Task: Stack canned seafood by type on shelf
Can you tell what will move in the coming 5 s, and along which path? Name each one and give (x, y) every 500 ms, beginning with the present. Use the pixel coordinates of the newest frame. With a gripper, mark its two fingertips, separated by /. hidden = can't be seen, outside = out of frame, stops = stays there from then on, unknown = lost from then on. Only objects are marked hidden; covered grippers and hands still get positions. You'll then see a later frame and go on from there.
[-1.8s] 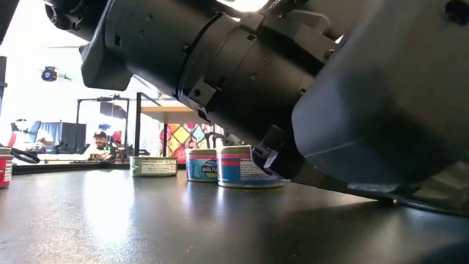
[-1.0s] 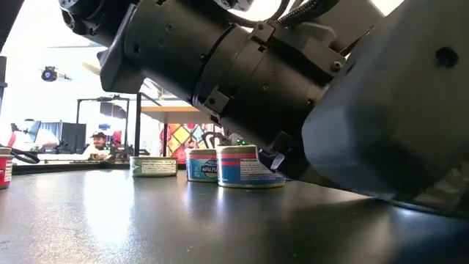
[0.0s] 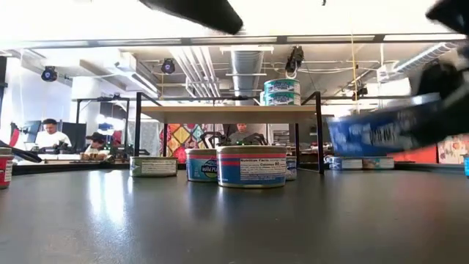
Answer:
dark blue tuna can: (385, 128) (319, 105) (252, 81) (214, 74) (216, 92) (218, 99) (219, 100) (221, 100) (231, 103) (242, 106) (243, 106)
left gripper: (240, 28)/(233, 32) (209, 29)/(203, 38) (177, 31)/(173, 44) (164, 31)/(161, 44) (180, 29)/(177, 37) (208, 45)/(203, 52) (224, 72)/(210, 78) (229, 95)/(207, 100) (240, 98)/(221, 101) (251, 101)/(236, 103) (253, 102)/(239, 103)
right gripper: (402, 138)/(388, 121) (324, 113)/(315, 100) (247, 89)/(241, 79) (204, 80)/(201, 73) (213, 95)/(210, 90) (218, 101)/(214, 96) (220, 102)/(225, 98) (225, 94)/(239, 93) (238, 53)/(248, 51) (251, 11)/(256, 9) (266, 22)/(266, 15)

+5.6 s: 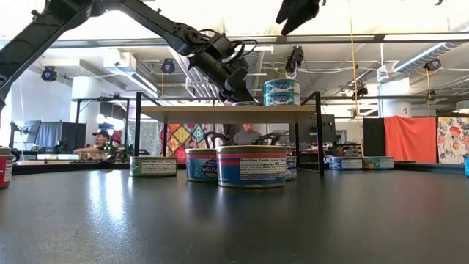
dark blue tuna can: (346, 163) (346, 163) (346, 163) (346, 163) (346, 163) (346, 163) (346, 163) (346, 163) (346, 163) (344, 163) (376, 164)
left gripper: (255, 103)/(242, 103) (254, 92)/(247, 96) (251, 92)/(243, 95) (250, 103)/(241, 104) (251, 92)/(242, 95) (255, 45)/(248, 52) (254, 10)/(251, 21) (243, 9)/(243, 23) (232, 8)/(235, 25) (218, 5)/(225, 29) (201, 1)/(207, 5)
right gripper: (283, 34)/(278, 22) (315, 43)/(308, 34) (352, 80)/(353, 67) (367, 86)/(366, 79) (369, 96)/(372, 90) (365, 113)/(381, 111) (376, 120)/(383, 119) (363, 131)/(370, 130) (351, 142)/(357, 141) (335, 155)/(341, 155) (362, 157)/(373, 157)

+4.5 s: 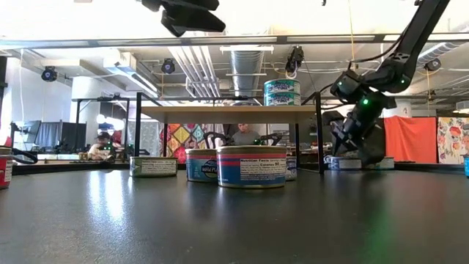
dark blue tuna can: (344, 163) (376, 164) (394, 168) (408, 172) (420, 174) (425, 174) (425, 174) (425, 177) (426, 180) (429, 182) (444, 184)
blue and pink salmon can: (251, 166) (251, 166) (251, 166) (251, 166) (251, 166) (251, 166) (251, 166) (251, 166) (251, 166) (255, 163) (264, 151)
left gripper: (218, 5)/(225, 29) (201, 1)/(207, 5) outside outside (232, 12)/(228, 24) (339, 50)/(294, 65) (462, 104)/(373, 120) (428, 149)/(366, 150) (394, 194)/(360, 181) (428, 209)/(372, 192) (462, 212)/(392, 197)
right gripper: (335, 155)/(341, 155) (362, 157)/(373, 157) (381, 156)/(392, 156) (397, 153)/(407, 155) (424, 157)/(437, 159) (436, 154)/(448, 155) (437, 147)/(447, 148) (446, 148)/(457, 150) (454, 150)/(466, 151) outside outside

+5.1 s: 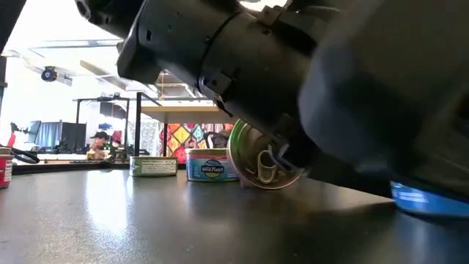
dark blue tuna can: (447, 185) (402, 121) (358, 58) (303, 30) (233, 57) (237, 72) (243, 90) (243, 93) (244, 95) stops
left gripper: (468, 213)/(396, 198) (431, 138)/(363, 142) (393, 63)/(331, 86) (331, 30)/(284, 58) (232, 60)/(215, 70) (236, 75)/(221, 80) (242, 93)/(227, 96) (244, 96)/(228, 99) (244, 98)/(228, 100) stops
right gripper: outside outside outside (364, 38)/(366, 30) (303, 32)/(300, 29) (263, 43)/(261, 40) (255, 63)/(254, 60) (253, 71)/(251, 68) (251, 79)/(250, 76) (250, 86)/(248, 84) (249, 87)/(247, 85)

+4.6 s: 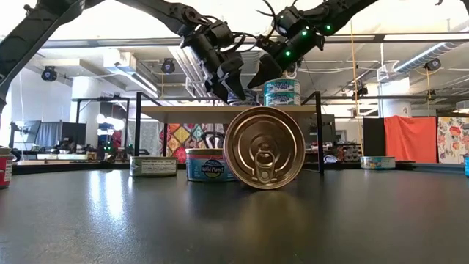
left gripper: (245, 100)/(228, 103) (245, 98)/(229, 102) (246, 97)/(231, 102) (246, 95)/(232, 102) (243, 97)/(230, 104) (238, 92)/(228, 99) (222, 59)/(217, 73) (174, 30)/(181, 56) (142, 30)/(156, 64) (160, 69)/(172, 91) (197, 118)/(206, 121)
right gripper: (250, 88)/(248, 86) (249, 87)/(247, 84) (248, 85)/(246, 83) (245, 84)/(243, 81) (245, 88)/(243, 85) (245, 91)/(243, 89) (245, 81)/(242, 79) (231, 34)/(229, 30) (242, 43)/(239, 39) (264, 72)/(261, 66) (281, 90)/(277, 79)

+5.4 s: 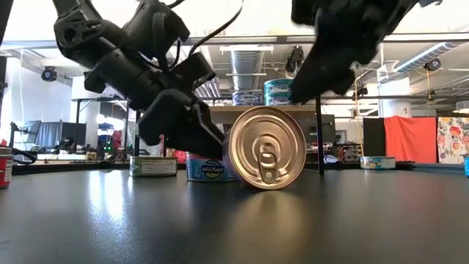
blue and pink salmon can: (265, 148) (261, 148) (256, 148) (271, 156) (286, 164) (281, 169) (246, 169) (211, 169) (209, 169) (228, 168) (247, 168)
blue and pink Wild Planet can: (212, 165) (211, 165) (207, 166) (202, 165) (197, 165) stops
left gripper: (226, 158)/(233, 144) (220, 160)/(227, 145) (202, 164)/(211, 144) (191, 149)/(206, 137) (180, 134)/(201, 131) (166, 126)/(195, 130) (146, 128)/(186, 138) (126, 131)/(177, 145) (133, 134)/(175, 144) (157, 138)/(176, 136) (181, 142)/(178, 129)
right gripper: (295, 104)/(291, 90) (280, 129)/(273, 124) (244, 116)/(235, 110) (290, 134)/(276, 129) (336, 153)/(317, 148) (343, 167)/(319, 160) (291, 175)/(262, 164) (239, 183)/(205, 167) (266, 167)/(234, 153) (345, 135)/(321, 128) (425, 103)/(407, 103)

